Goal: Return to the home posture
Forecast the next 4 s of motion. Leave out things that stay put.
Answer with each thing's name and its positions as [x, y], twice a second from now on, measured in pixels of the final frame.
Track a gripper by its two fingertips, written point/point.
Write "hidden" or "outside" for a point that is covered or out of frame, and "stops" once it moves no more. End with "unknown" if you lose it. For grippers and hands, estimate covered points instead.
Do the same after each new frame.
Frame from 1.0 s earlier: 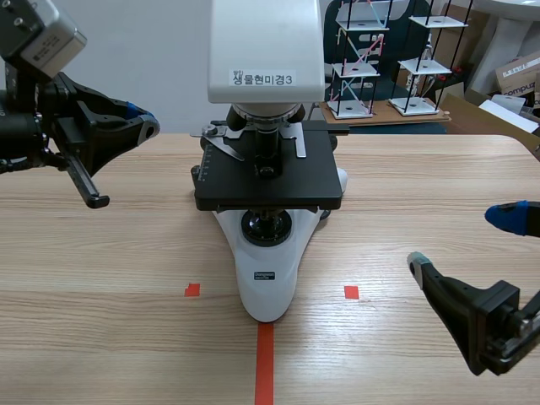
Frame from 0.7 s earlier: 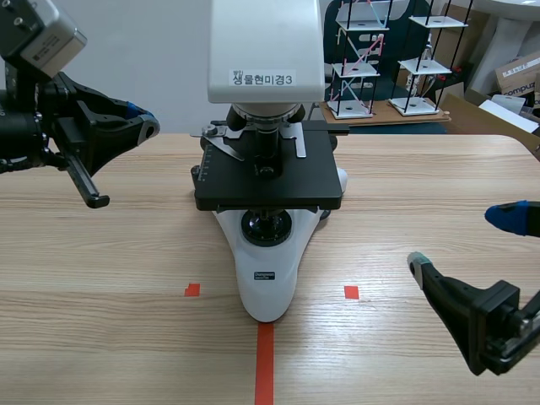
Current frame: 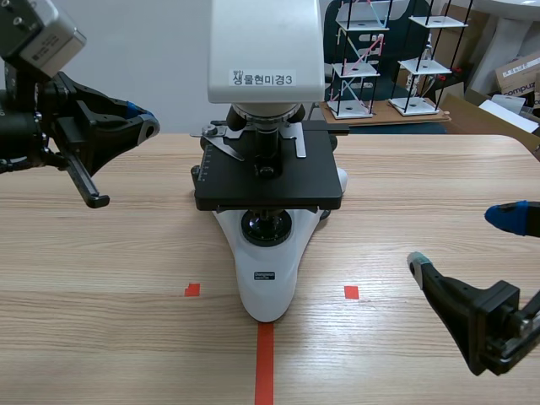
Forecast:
left gripper: [158, 126]/[154, 119] [112, 168]/[107, 161] [73, 235]/[29, 185] [71, 271]/[5, 207] [71, 276]/[0, 209] stops

